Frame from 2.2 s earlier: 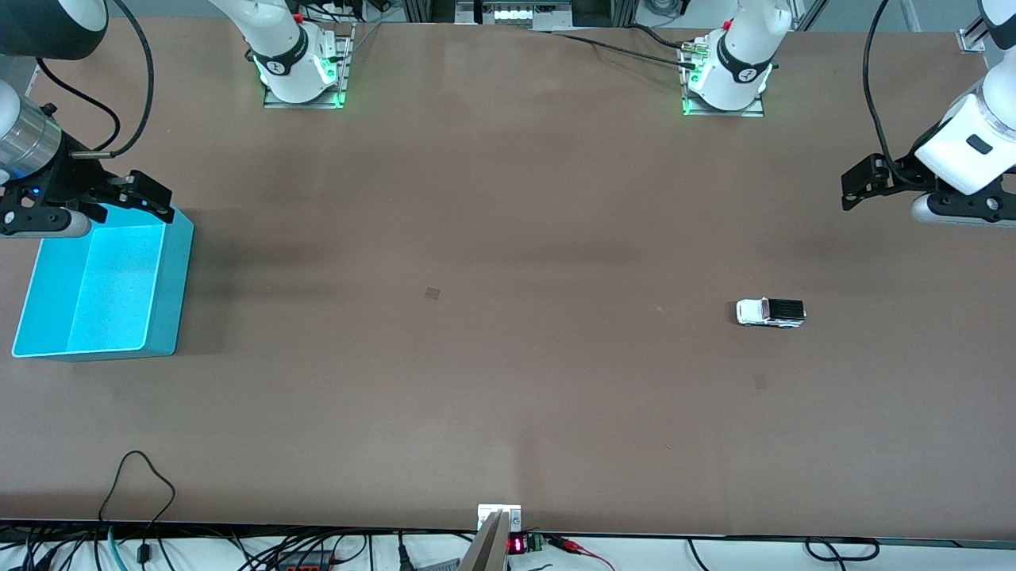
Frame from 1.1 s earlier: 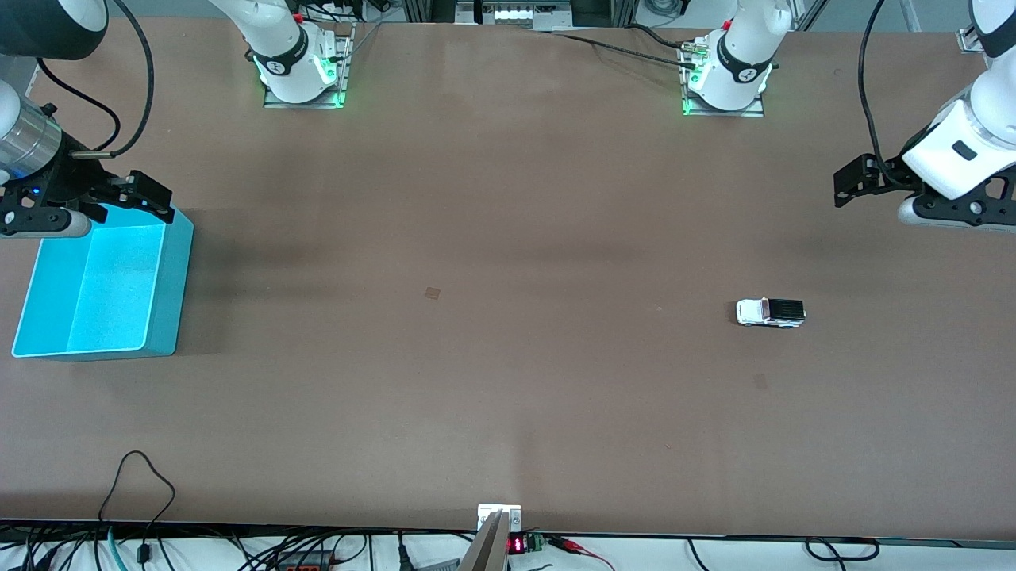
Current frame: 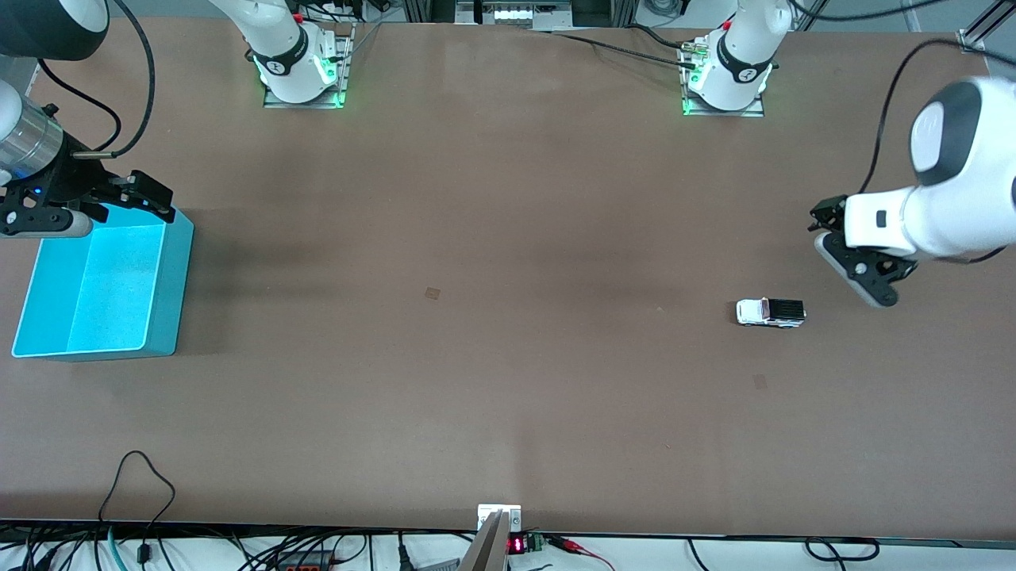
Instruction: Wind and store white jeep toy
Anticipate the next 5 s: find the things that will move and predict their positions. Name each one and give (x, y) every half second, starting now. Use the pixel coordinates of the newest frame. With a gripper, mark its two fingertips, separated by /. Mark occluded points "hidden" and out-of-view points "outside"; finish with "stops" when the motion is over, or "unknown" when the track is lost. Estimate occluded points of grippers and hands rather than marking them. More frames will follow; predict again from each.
white jeep toy: (770, 312) (770, 312) (770, 312) (770, 312) (770, 312) (782, 312) (803, 313) (848, 314) (849, 314) (815, 311) (781, 308)
robot's left gripper: (814, 227)/(852, 266) (801, 272)/(818, 315) (791, 279)/(797, 322) (777, 291)/(782, 331) (775, 302)/(777, 323) (776, 301)/(777, 322) (810, 302)/(811, 323) (855, 303)/(857, 324) (855, 300)/(857, 325) (855, 290)/(855, 331) (870, 270)/(874, 317)

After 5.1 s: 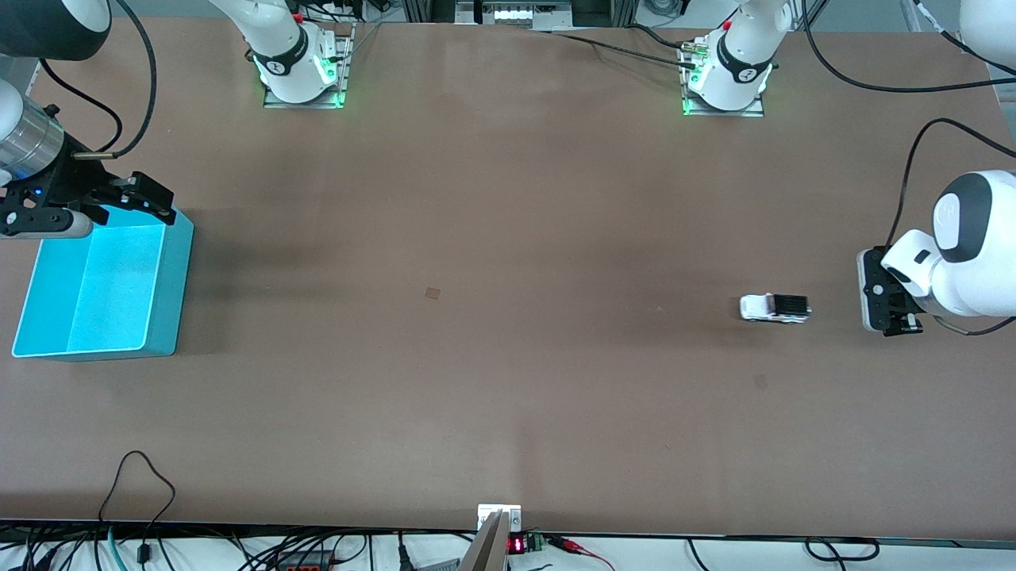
white jeep toy: (775, 308) (702, 303) (629, 298) (549, 292) (475, 287) (441, 284) (407, 282) (397, 281) stops
robot's left gripper: (868, 268)/(873, 315) (858, 250)/(877, 298) (861, 237)/(898, 283) (806, 216)/(864, 249) (810, 223)/(871, 242) (804, 212)/(866, 217) (817, 198)/(878, 200) (823, 205)/(885, 204) (852, 200)/(914, 195) (866, 198)/(927, 191) (863, 191)/(924, 184)
robot's right gripper: (108, 220)/(170, 220) (108, 220)/(170, 220) (108, 220)/(170, 220) (108, 220)/(170, 220) (108, 220)/(170, 220) (109, 220)/(170, 220) (109, 219)/(170, 219) (112, 220)/(173, 220) (185, 229)/(243, 214) (277, 255)/(313, 215) (356, 292)/(380, 251)

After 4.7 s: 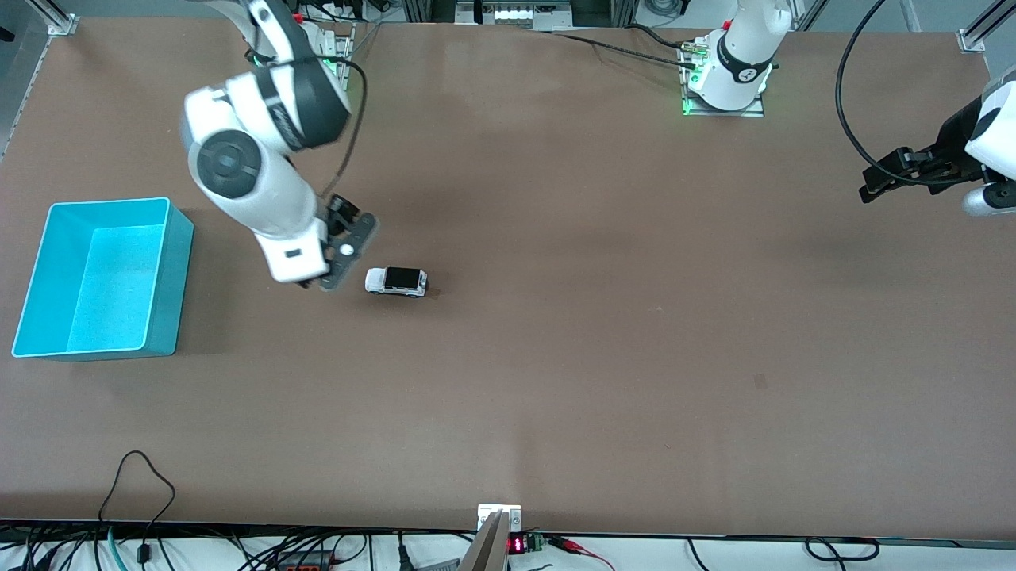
white jeep toy: (397, 281) (397, 281) (397, 281) (397, 281) (397, 281) (395, 281) (387, 281) (298, 292) (208, 290) (123, 264) (93, 253)
robot's left gripper: (865, 196)/(926, 189) (864, 188)/(926, 181) (864, 191)/(926, 183) (864, 184)/(927, 176) (875, 175)/(937, 166) stops
robot's right gripper: (320, 275)/(349, 233) (367, 307)/(390, 267) (373, 307)/(393, 269) (386, 298)/(404, 261) (392, 297)/(409, 261) (396, 294)/(407, 267) (384, 291)/(393, 270) (282, 301)/(300, 281) (194, 295)/(220, 282) (106, 270)/(135, 265) (73, 257)/(101, 258)

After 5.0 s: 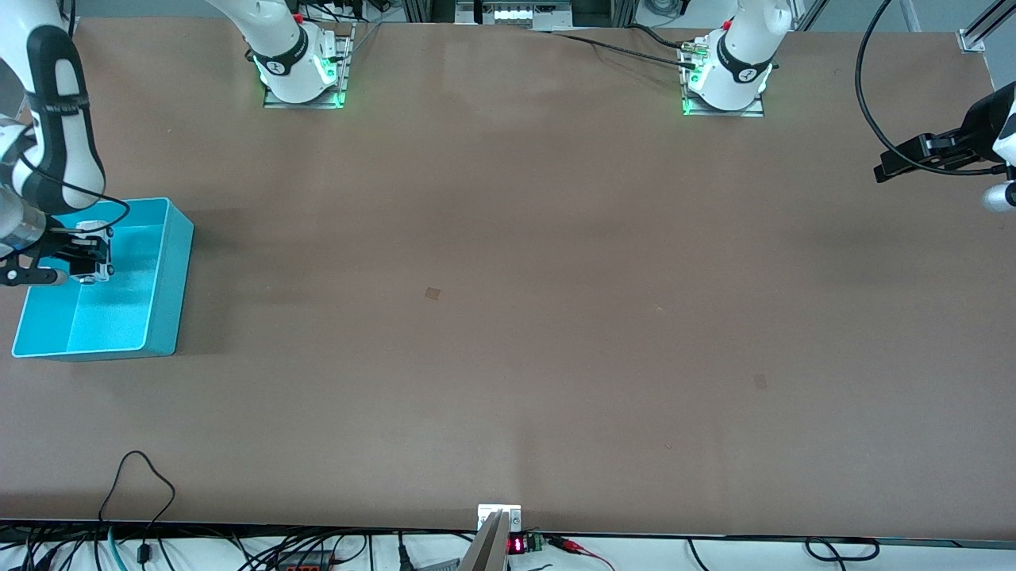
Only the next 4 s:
white jeep toy: (92, 252) (116, 252) (125, 254) stops
robot's right gripper: (74, 257)/(102, 258) (100, 255)/(125, 257) (112, 256)/(136, 258) (81, 265)/(126, 265) (37, 275)/(89, 267) (31, 277)/(85, 264) (51, 272)/(103, 262) (74, 245)/(128, 240) (96, 191)/(157, 188)

